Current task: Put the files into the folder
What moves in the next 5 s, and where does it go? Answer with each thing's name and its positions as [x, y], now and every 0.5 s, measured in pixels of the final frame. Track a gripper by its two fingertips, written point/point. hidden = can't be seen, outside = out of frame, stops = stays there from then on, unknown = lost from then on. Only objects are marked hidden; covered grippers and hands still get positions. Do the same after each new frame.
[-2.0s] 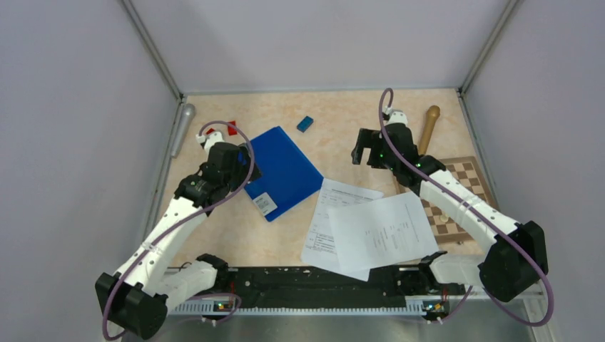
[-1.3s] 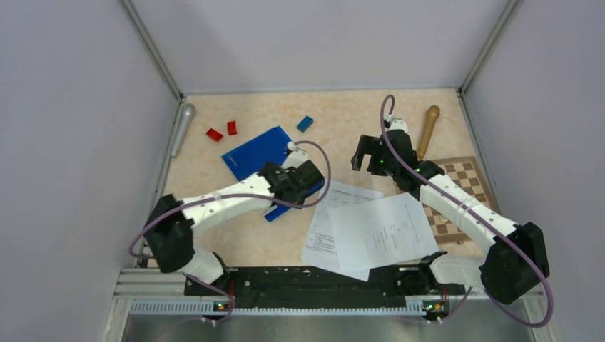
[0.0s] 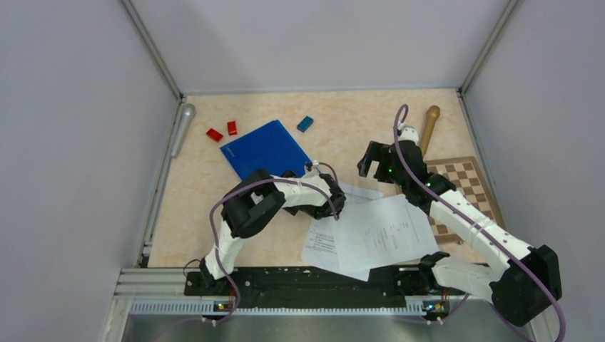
blue folder: [269, 167] [268, 164] [268, 163] [268, 163] [267, 163] [267, 161] [267, 161] [266, 159] [266, 158] [265, 156] [263, 151]
robot's left gripper: [261, 190]/[275, 200] [258, 186]/[269, 191] [253, 186]/[271, 199] [261, 185]/[275, 206] [265, 183]/[277, 202] [259, 181]/[270, 198] [258, 179]/[269, 195] [260, 175]/[270, 193] [262, 176]/[272, 194] [256, 170]/[266, 187] [260, 164]/[267, 176]
robot's right gripper: [359, 164]/[386, 168] [361, 162]/[387, 168] [358, 163]/[383, 169] [359, 162]/[385, 168] [360, 164]/[386, 170] [360, 165]/[386, 171] [361, 168]/[387, 174] [362, 171]/[388, 177] [363, 171]/[388, 177] [365, 175]/[391, 182] [366, 175]/[391, 182]

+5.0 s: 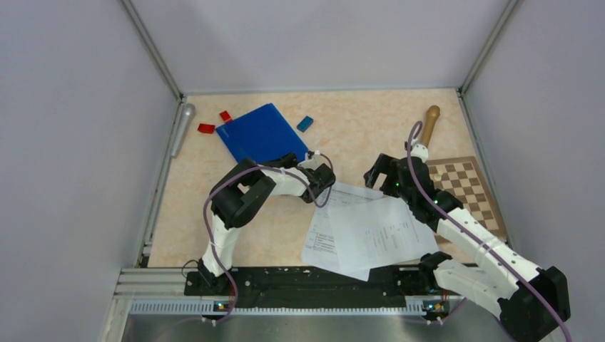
blue folder: [263, 150] [261, 145] [261, 144] [262, 146] [267, 151] [270, 152] [270, 150] [269, 121] [294, 117] [300, 164] [293, 178]
robot's left gripper: [259, 164]/[267, 176] [260, 161]/[267, 170] [262, 169]/[262, 169] [255, 166]/[255, 166] [254, 171]/[254, 171] [251, 176]/[251, 176] [249, 175]/[249, 175] [242, 161]/[242, 161] [229, 164]/[258, 149] [229, 161]/[257, 145] [245, 171]/[271, 158]
robot's right gripper: [366, 175]/[391, 182] [367, 175]/[392, 183] [366, 176]/[391, 183] [352, 168]/[375, 176] [343, 144]/[358, 158] [307, 145]/[318, 160] [298, 164]/[299, 165] [295, 144]/[295, 144] [327, 112]/[327, 112] [336, 151]/[336, 151] [331, 167]/[331, 167]

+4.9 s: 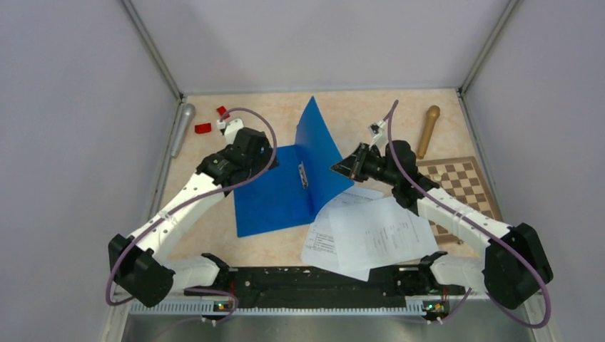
blue folder: [295, 178] [282, 184] [283, 188] [283, 187] [282, 185] [283, 193] [278, 196] stops
robot's left gripper: [245, 171]/[272, 159] [248, 184]/[271, 172] [256, 196]/[277, 183] [265, 188]/[286, 175] [268, 185]/[288, 173] [267, 175]/[286, 165] [277, 191]/[285, 187] [279, 200]/[284, 198] [281, 208]/[285, 207] [278, 207]/[285, 206] [278, 204]/[283, 203]
robot's right gripper: [331, 166]/[331, 166] [340, 176]/[340, 177] [345, 176]/[361, 177] [340, 168]/[358, 170] [326, 146]/[332, 147] [337, 166]/[337, 166] [344, 186]/[344, 186] [342, 182]/[342, 182] stops

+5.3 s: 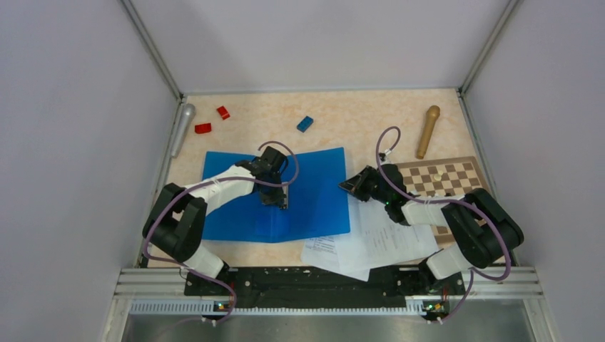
robot's left gripper: [278, 205]/[282, 204] [279, 205]/[281, 204] [281, 206]/[281, 206] [284, 205]/[284, 205] [289, 203]/[289, 203] [295, 199]/[295, 199] [299, 171]/[299, 171] [255, 160]/[259, 157] [255, 188]/[258, 186] [262, 194]/[270, 191] [270, 203]/[288, 198]
robot's right gripper: [339, 184]/[339, 184] [339, 185]/[339, 185] [339, 185]/[339, 185] [341, 184]/[341, 184] [342, 180]/[343, 181] [343, 177]/[343, 177] [337, 184]/[337, 184] [337, 184]/[337, 184] [332, 174]/[348, 185] [325, 166]/[345, 172] [331, 174]/[351, 181]

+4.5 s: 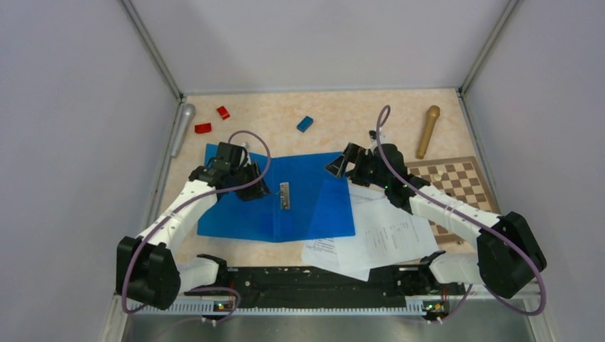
robot's left gripper: [263, 196]/[271, 193] [271, 202]/[289, 196] [276, 183]/[290, 174] [270, 182]/[287, 168] [282, 204]/[293, 185] [277, 157]/[287, 139] [250, 182]/[268, 168] [245, 203]/[263, 187] [247, 194]/[265, 179] [244, 190]/[262, 175] [249, 188]/[268, 175]
robot's right gripper: [326, 167]/[345, 173] [331, 175]/[351, 181] [332, 177]/[352, 184] [336, 177]/[356, 184] [335, 179]/[355, 186] [339, 179]/[359, 186] [347, 180]/[366, 190] [333, 187]/[343, 194] [330, 168]/[330, 168] [327, 158]/[338, 163] [359, 151]/[381, 159]

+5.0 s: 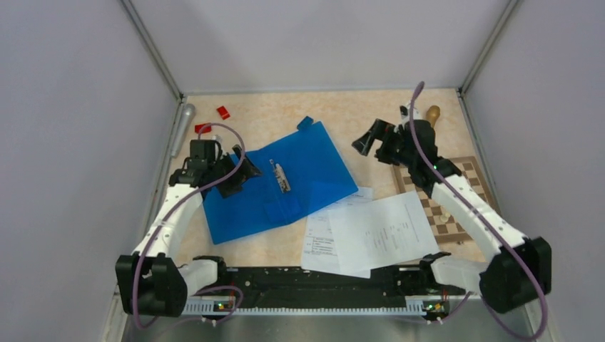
white sheet with sparse text: [382, 231] [382, 231] [382, 231] [382, 231] [381, 231] [366, 219] [371, 214] [375, 209] [361, 181] [332, 135] [300, 152]
robot's left gripper: [244, 188]/[263, 174] [304, 208]/[325, 206] [317, 209]/[338, 207] [317, 207]/[338, 205] [312, 202]/[333, 198] [311, 201]/[332, 197] [311, 200]/[332, 197] [309, 198]/[330, 194] [284, 171]/[307, 164] [242, 181]/[263, 167] [233, 184]/[253, 168]
robot's right gripper: [354, 143]/[376, 150] [393, 209]/[415, 229] [394, 225]/[414, 248] [392, 239]/[408, 264] [387, 240]/[406, 262] [382, 201]/[400, 221] [379, 210]/[393, 229] [384, 223]/[385, 224] [405, 160]/[405, 160] [336, 117]/[336, 117] [313, 142]/[313, 142]

